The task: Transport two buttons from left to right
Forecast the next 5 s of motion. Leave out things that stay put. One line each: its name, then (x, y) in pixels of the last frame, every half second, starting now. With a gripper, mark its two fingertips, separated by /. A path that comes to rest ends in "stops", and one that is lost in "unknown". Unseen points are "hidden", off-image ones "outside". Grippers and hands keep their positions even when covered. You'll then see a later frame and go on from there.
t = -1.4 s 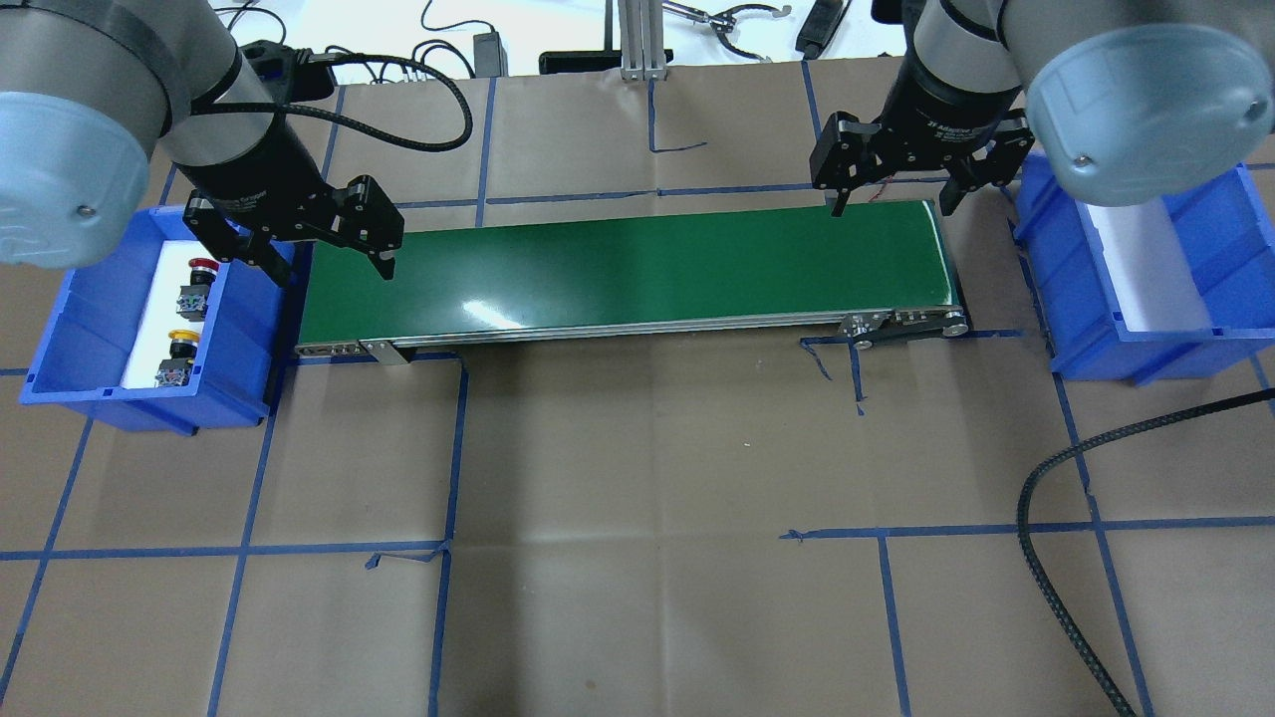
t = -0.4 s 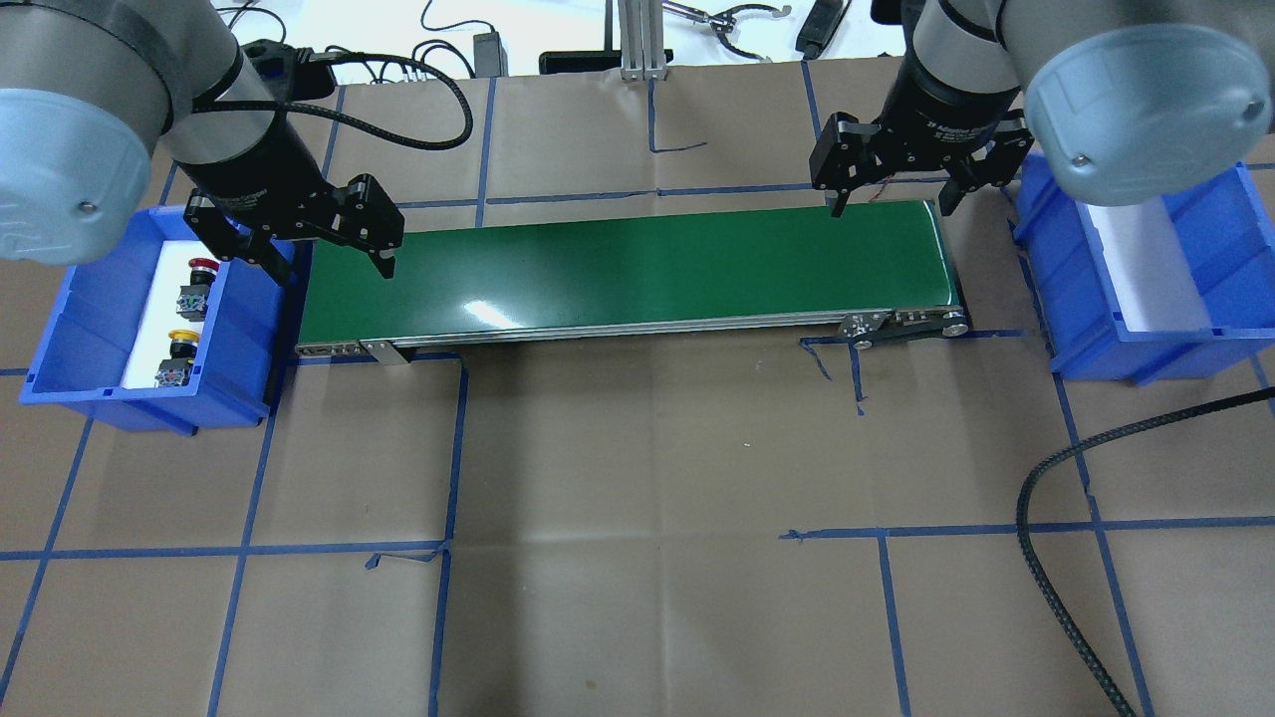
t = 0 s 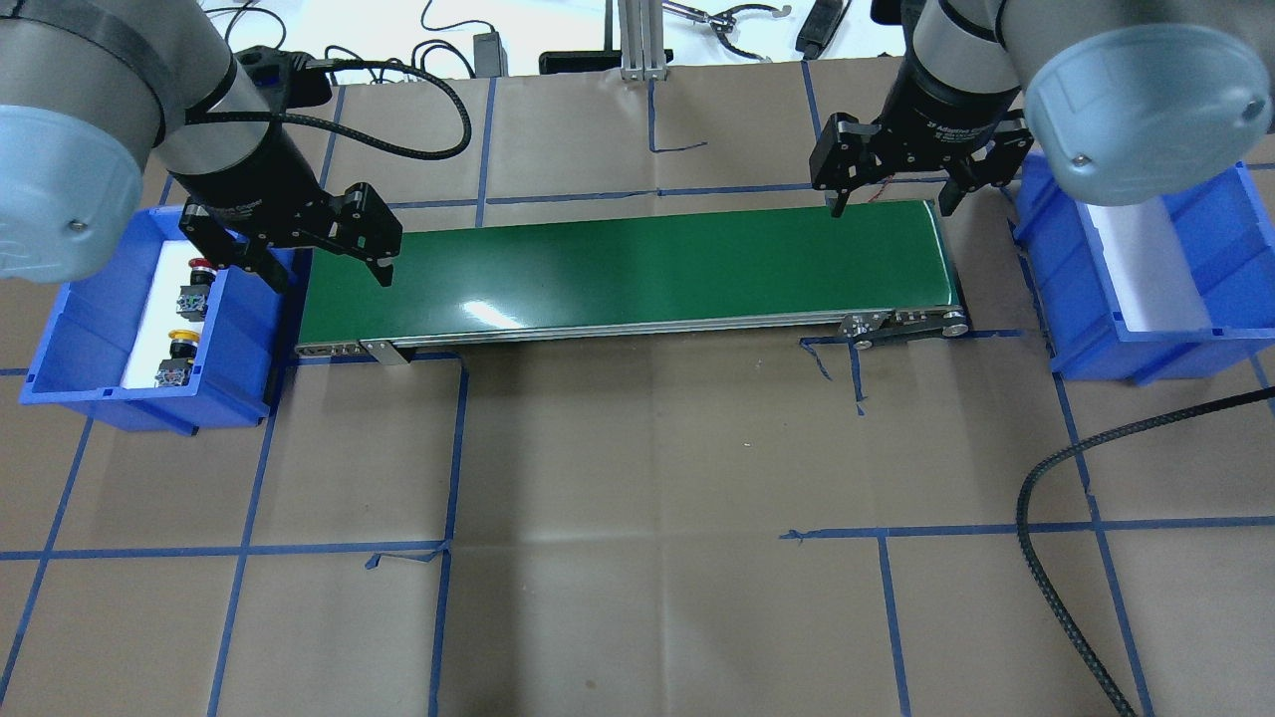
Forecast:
yellow-capped push button: (177, 358) (177, 358) (177, 358) (177, 358) (177, 358) (177, 358) (177, 358) (177, 358) (176, 357) (147, 340) (106, 293)
robot's left gripper: (290, 284)/(385, 277) (241, 279)/(335, 270) (69, 295)/(160, 285) (6, 326)/(88, 314) (44, 326)/(120, 317) (92, 333)/(163, 326) (134, 356)/(200, 352) (160, 381)/(224, 377) (168, 379)/(213, 377) (148, 354)/(178, 352) (94, 310)/(126, 309)

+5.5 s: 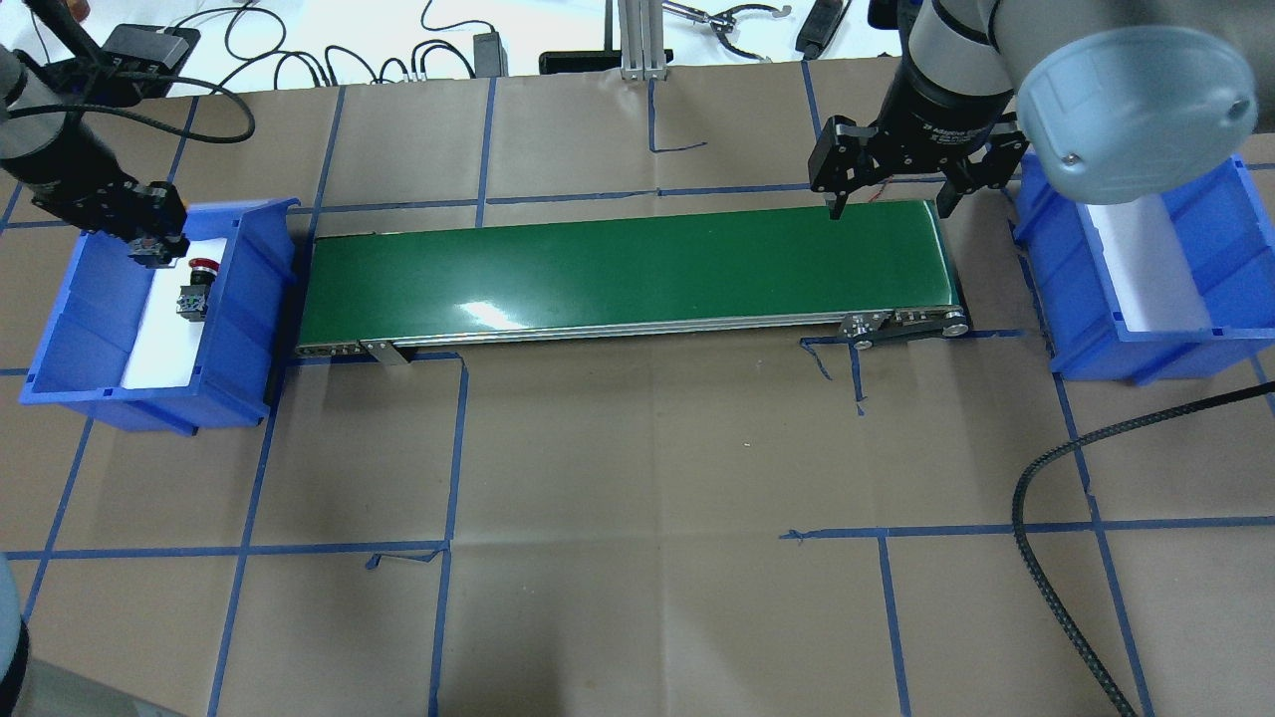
yellow-capped push button: (153, 235) (285, 230) (349, 246) (376, 256) (400, 264) (415, 267) (431, 265) (443, 263) (457, 263) (472, 263) (488, 261)
robot's left gripper: (149, 252)/(181, 252) (291, 243)/(322, 243) (362, 274)/(392, 273) (384, 280)/(413, 280) (367, 265)/(417, 264) (321, 230)/(395, 228) (275, 202)/(351, 200) (156, 213)/(230, 213) (88, 240)/(160, 241) (116, 258)/(184, 258) (146, 276)/(211, 276)

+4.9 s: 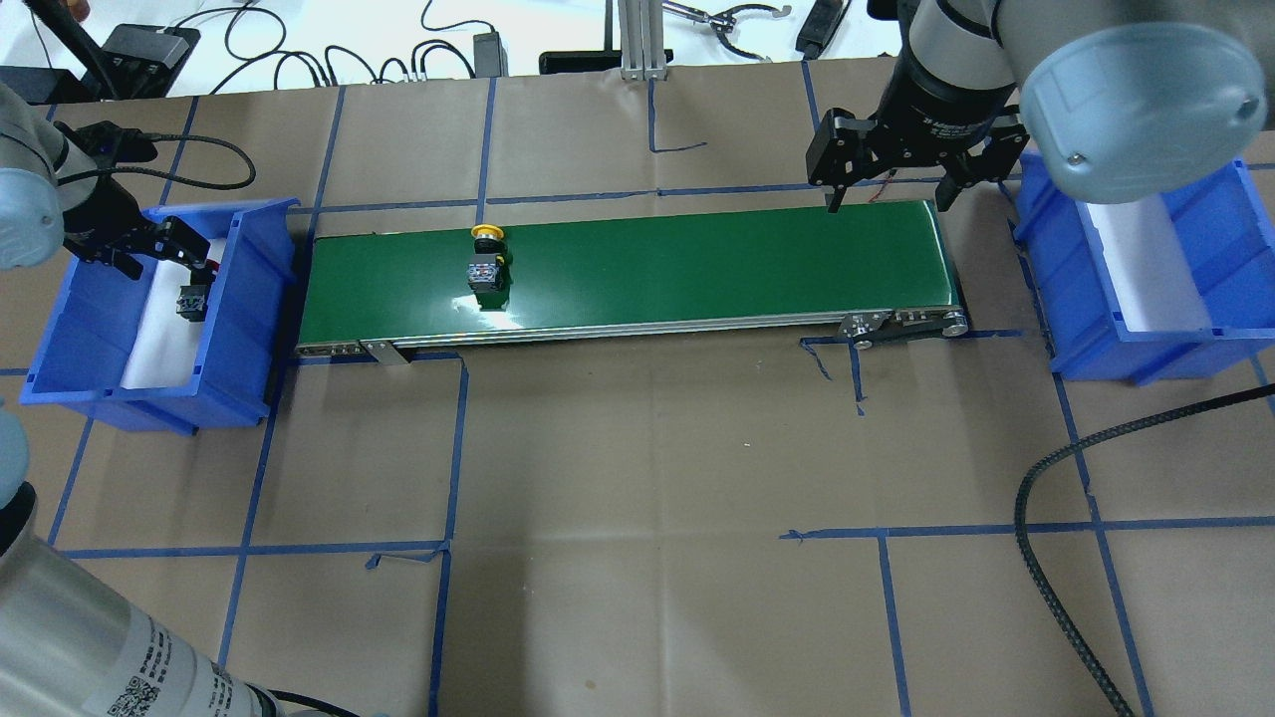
yellow-capped push button: (486, 261) (503, 260) (519, 258) (535, 257) (550, 256) (566, 253) (582, 253) (598, 252) (614, 250) (630, 249) (646, 249)
red-capped push button: (197, 289) (197, 289) (193, 287) (173, 273) (121, 243) (103, 235) (148, 230) (205, 234) (261, 240) (317, 245) (334, 264)
robot's left gripper: (143, 274)/(208, 274) (162, 287)/(224, 286) (177, 290)/(221, 289) (166, 274)/(195, 274) (106, 239)/(138, 238) (91, 232)/(124, 231) (135, 230)/(168, 229) (208, 219)/(241, 218) (279, 217)/(313, 215) (305, 244)/(337, 243) (325, 265)/(356, 264)

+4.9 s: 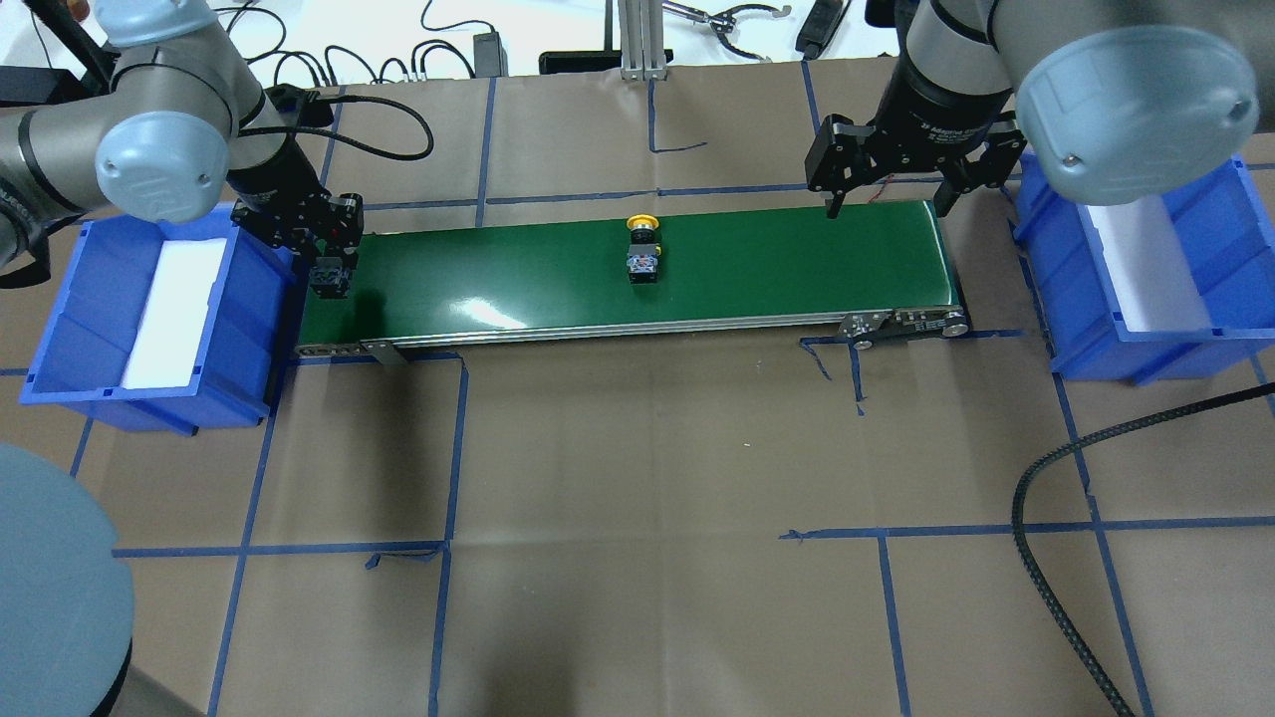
yellow-capped push button: (643, 249) (659, 247) (677, 245) (695, 244) (712, 242) (729, 241) (747, 241) (764, 239) (782, 239) (801, 238) (820, 237)
red-capped push button: (333, 263) (343, 272) (347, 275) (361, 278) (378, 279) (396, 279) (414, 277) (431, 277) (447, 275) (465, 274) (483, 273)
robot's left gripper: (322, 263)/(353, 262) (334, 274)/(365, 273) (336, 276)/(366, 274) (317, 265)/(370, 261) (281, 235)/(355, 228) (289, 220)/(374, 216) (306, 246)/(397, 245) (303, 265)/(396, 264) stops
robot's right gripper: (834, 209)/(933, 209) (833, 209)/(932, 209) (834, 209)/(933, 209) (834, 209)/(933, 209) (832, 210)/(931, 210) (818, 189)/(910, 189) (801, 182)/(885, 183) (792, 169)/(870, 170) (783, 192)/(857, 193) (779, 213)/(851, 214) (779, 231)/(848, 231)

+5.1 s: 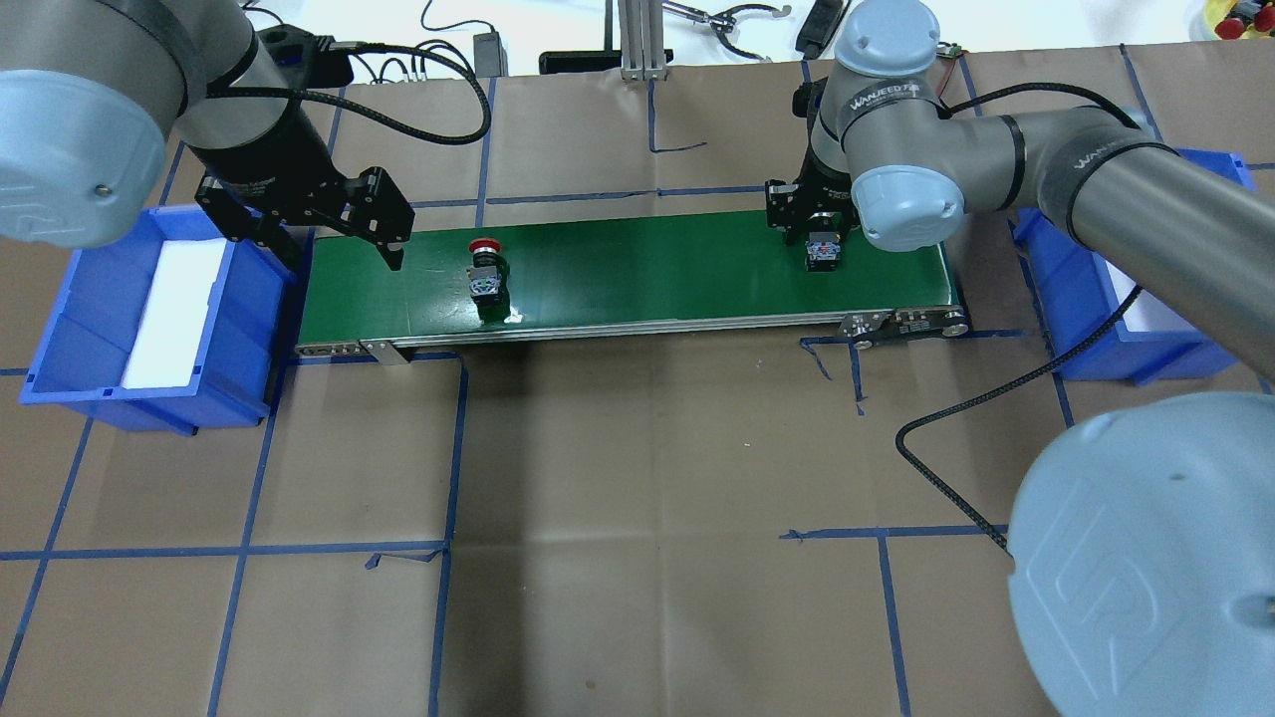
yellow-capped push button: (823, 237) (840, 232) (952, 171) (1150, 174) (1178, 234) (1158, 292) (1144, 300) stops
red-capped push button: (486, 273) (503, 271) (519, 271) (535, 269) (551, 268) (568, 267) (584, 266) (600, 263) (616, 263) (632, 261) (648, 261)
robot's right gripper: (782, 233)/(846, 233) (815, 241)/(847, 240) (938, 166)/(975, 162) (1125, 166)/(1163, 163) (1174, 241)/(1209, 238) (1132, 293)/(1164, 291) (1119, 309)/(1152, 307) (1110, 302)/(1182, 297) (1134, 241)/(1212, 236) (1091, 181)/(1182, 189) (917, 175)/(1015, 192)

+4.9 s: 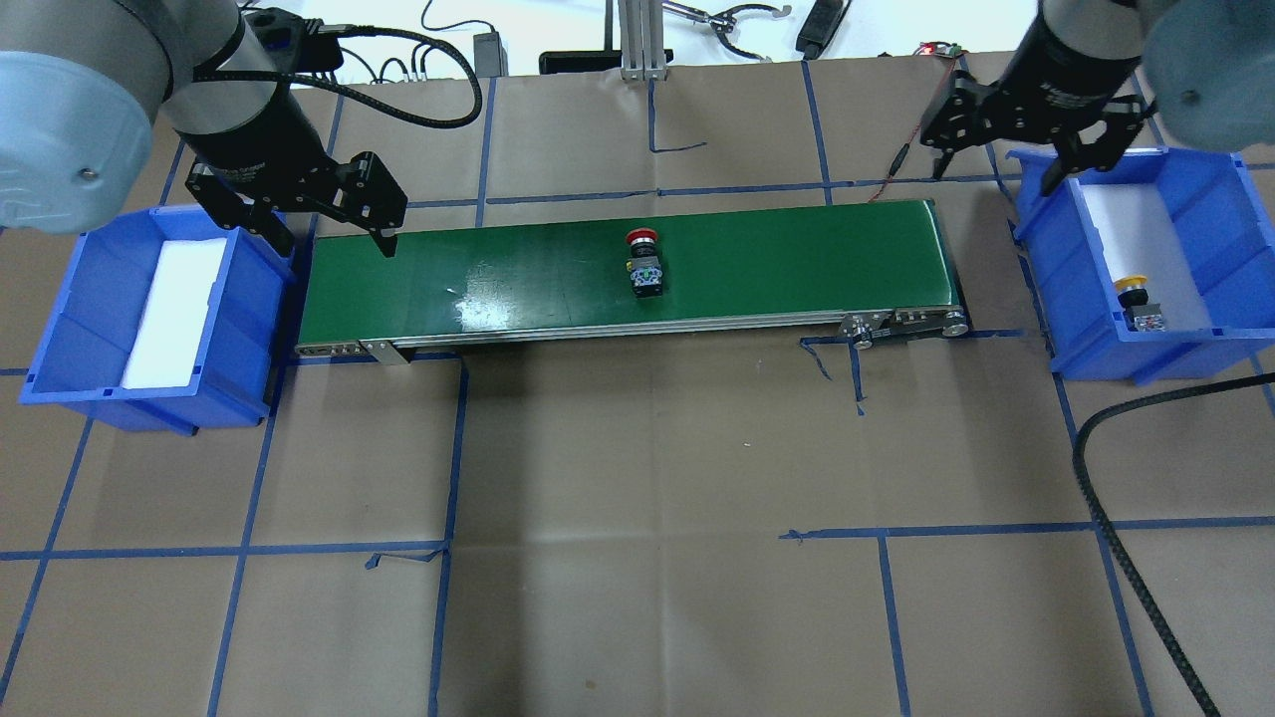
red-capped push button: (645, 261) (661, 260) (676, 259) (692, 258) (706, 257) (724, 257) (741, 255) (757, 254) (773, 253) (790, 252) (807, 251)
robot's right gripper: (942, 172)/(1040, 189) (860, 189)/(956, 203) (856, 188)/(951, 203) (855, 190)/(949, 203) (852, 188)/(945, 201) (833, 177)/(918, 189) (825, 188)/(907, 200) (819, 191)/(897, 202) (813, 197)/(889, 208) (810, 202)/(886, 213) (810, 208)/(884, 219)

